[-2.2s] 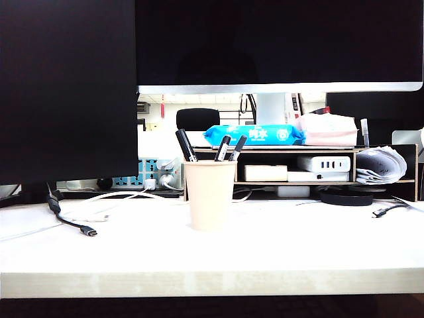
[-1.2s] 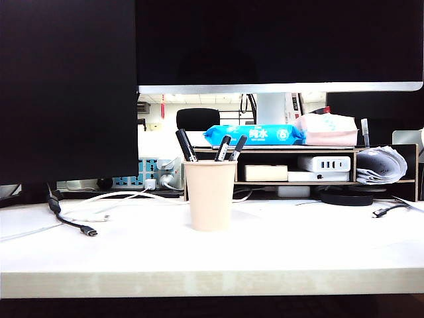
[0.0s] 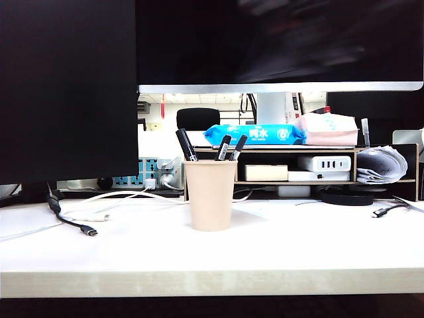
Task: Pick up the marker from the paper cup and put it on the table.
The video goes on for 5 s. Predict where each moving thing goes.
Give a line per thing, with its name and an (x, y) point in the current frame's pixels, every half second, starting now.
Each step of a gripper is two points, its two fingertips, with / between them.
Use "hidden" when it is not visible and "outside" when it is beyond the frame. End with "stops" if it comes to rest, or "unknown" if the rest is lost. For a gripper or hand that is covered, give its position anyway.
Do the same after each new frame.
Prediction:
thick black marker: (201, 178) (201, 178) (201, 178) (201, 178) (202, 177) (205, 176) (205, 174) (207, 130) (234, 48) (322, 130) (321, 186)
robot's right gripper: (241, 78)/(241, 78) (166, 107)/(176, 109) (161, 116)/(185, 116) (167, 131)/(190, 129) (171, 139)/(188, 137) (178, 139)/(186, 138) (179, 138)/(186, 138) (186, 91)/(193, 91) (227, 13)/(234, 13) (302, 103)/(308, 102) (293, 158)/(299, 158)

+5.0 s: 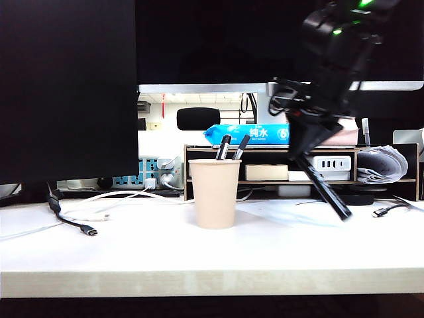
thick black marker: (321, 185) (321, 193) (324, 211) (322, 215) stops
robot's right gripper: (293, 158)/(299, 158) (290, 184)/(296, 184) (292, 187)/(302, 187) (296, 175)/(296, 175) (296, 32)/(296, 32) (329, 7)/(330, 7) (334, 27)/(335, 27) outside outside outside outside

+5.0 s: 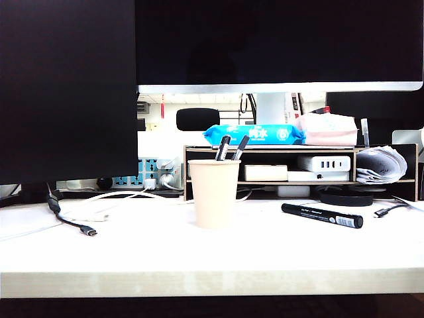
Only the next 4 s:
robot's left gripper: (1, 151)/(1, 151) (1, 151)/(1, 151) (1, 151)/(1, 151) (1, 151)/(1, 151) outside outside outside outside outside

